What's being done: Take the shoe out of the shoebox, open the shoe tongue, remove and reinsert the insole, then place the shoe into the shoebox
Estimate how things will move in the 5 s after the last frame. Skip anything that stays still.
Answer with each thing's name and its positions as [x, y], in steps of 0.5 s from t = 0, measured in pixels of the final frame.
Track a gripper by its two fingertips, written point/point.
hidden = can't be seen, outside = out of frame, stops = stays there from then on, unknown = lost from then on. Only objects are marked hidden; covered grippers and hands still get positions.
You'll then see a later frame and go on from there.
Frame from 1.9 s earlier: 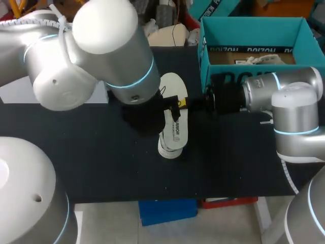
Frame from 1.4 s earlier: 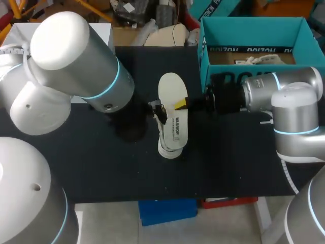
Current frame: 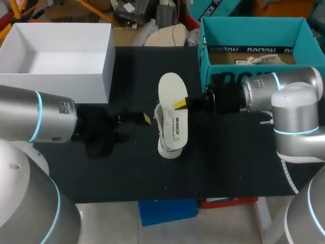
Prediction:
white insole: [174, 111] [174, 111] [174, 111] [174, 111] [174, 111] [174, 111] [174, 111] [174, 111] [174, 111] [163, 123] [153, 134]
robot's left gripper: [150, 123]/[132, 137] [139, 122]/[130, 141] [134, 126]/[135, 140] [141, 128]/[139, 137] [139, 129]/[139, 138] [149, 124]/[148, 137] [163, 120]/[162, 134] [172, 117]/[173, 125] [175, 115]/[176, 119] [176, 119]/[176, 120] [160, 139]/[160, 140]
robot's right gripper: [174, 108]/[174, 108] [174, 108]/[174, 108] [174, 108]/[174, 108] [174, 108]/[174, 108] [174, 108]/[174, 108] [174, 108]/[174, 108] [174, 108]/[174, 108] [174, 108]/[174, 108] [174, 108]/[174, 108] [176, 103]/[177, 107] [188, 103]/[200, 116]

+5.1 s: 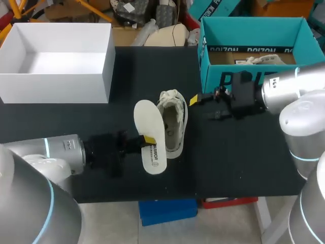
white insole: [151, 137] [146, 141] [144, 145] [145, 149] [147, 151] [154, 151] [158, 146] [163, 142] [166, 138] [168, 135] [170, 133]
robot's left gripper: [156, 142]/[155, 143] [149, 144]/[149, 145] [147, 149]/[147, 150] [145, 150]/[144, 152] [149, 159]/[148, 160] [154, 155]/[153, 156] [156, 149]/[155, 150] [162, 150]/[160, 151] [168, 139]/[166, 140] [171, 133]/[170, 134] [177, 128]/[168, 137]
robot's right gripper: [190, 104]/[204, 116] [190, 106]/[208, 117] [196, 111]/[216, 121] [203, 114]/[224, 124] stops

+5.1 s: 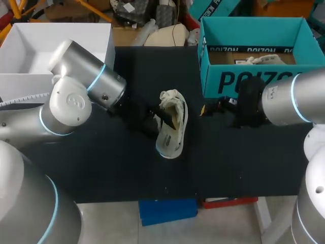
white insole: [170, 133] [170, 130] [171, 128] stops
robot's left gripper: [176, 129]/[165, 139] [164, 142]/[160, 145] [164, 138]/[164, 138] [168, 133]/[167, 133] [170, 139]/[169, 139] [172, 143]/[166, 144] [173, 118]/[168, 119] [166, 131]/[166, 131] [168, 140]/[168, 140] [177, 133]/[177, 133] [163, 93]/[163, 93]

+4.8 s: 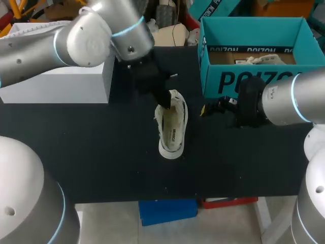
robot's left gripper: [171, 110]/[171, 110] [166, 91]/[166, 91] [170, 110]/[170, 110] [166, 117]/[166, 117] [171, 109]/[171, 109] [175, 120]/[175, 120] [162, 107]/[151, 115] [149, 97]/[134, 120] [137, 86]/[129, 111] [121, 91]/[113, 115] [109, 89]/[103, 112]

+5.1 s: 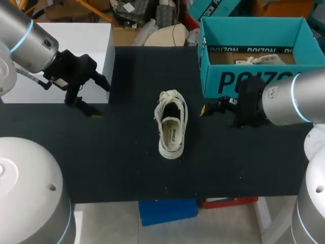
black and white canvas shoe: [171, 125] [171, 125] [171, 125] [171, 125] [171, 125] [171, 125] [171, 125] [171, 125] [172, 126] [174, 128] [197, 95]
robot's right gripper: [203, 113]/[224, 123] [203, 113]/[224, 123] [203, 113]/[224, 123] [203, 113]/[224, 123] [204, 114]/[226, 121] [191, 109]/[216, 111] [178, 110]/[199, 109] [180, 118]/[192, 117] [178, 123]/[190, 122] [183, 125]/[184, 124] [203, 98]/[204, 97]

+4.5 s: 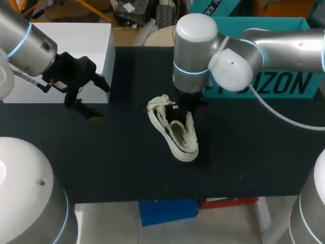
black and white canvas shoe: [174, 128] [197, 95] [221, 62] [239, 46] [255, 36] [267, 26] [271, 19] [269, 25] [262, 36] [257, 47] [255, 52]
robot's right gripper: [183, 125]/[184, 124] [203, 98]/[204, 97] [225, 57]/[225, 56] [226, 51]/[226, 51] [246, 40]/[246, 39] [264, 18]/[264, 18] [269, 15]/[269, 15] [267, 21]/[267, 21] [261, 32]/[261, 31] [255, 42]/[255, 42] [255, 50]/[257, 41]

